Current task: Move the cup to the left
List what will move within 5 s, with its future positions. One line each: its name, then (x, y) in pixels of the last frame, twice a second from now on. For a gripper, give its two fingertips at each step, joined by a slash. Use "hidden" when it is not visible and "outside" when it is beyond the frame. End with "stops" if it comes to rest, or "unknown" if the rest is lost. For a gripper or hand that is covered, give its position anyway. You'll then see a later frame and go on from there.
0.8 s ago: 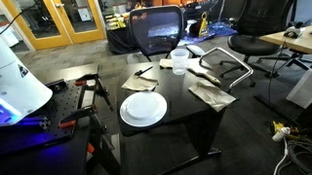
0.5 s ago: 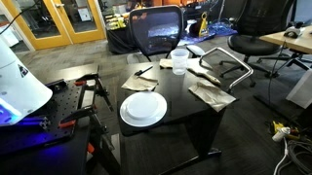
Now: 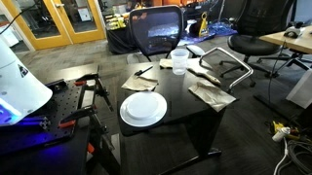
gripper: outside outside outside (135, 5)/(139, 2) (136, 7)/(140, 4) (152, 12)/(156, 8) (167, 27)/(169, 21) (169, 39)/(171, 33) (171, 50)/(172, 43) (175, 55)/(176, 48) (179, 60)/(180, 53)

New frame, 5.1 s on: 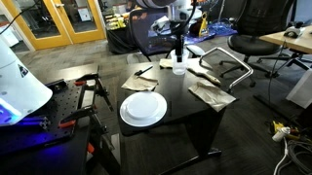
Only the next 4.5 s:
clear plastic cup: (179, 62) (179, 62) (180, 62) (184, 61) (184, 67) (181, 79) (184, 85) stops
gripper: (180, 61)/(181, 53) (180, 64)/(181, 58) (181, 63)/(181, 62) (183, 61)/(183, 61) (182, 67)/(182, 67) (175, 79)/(176, 79) (177, 87)/(178, 86) (176, 89)/(184, 84) (169, 80)/(187, 67) (163, 56)/(178, 41)

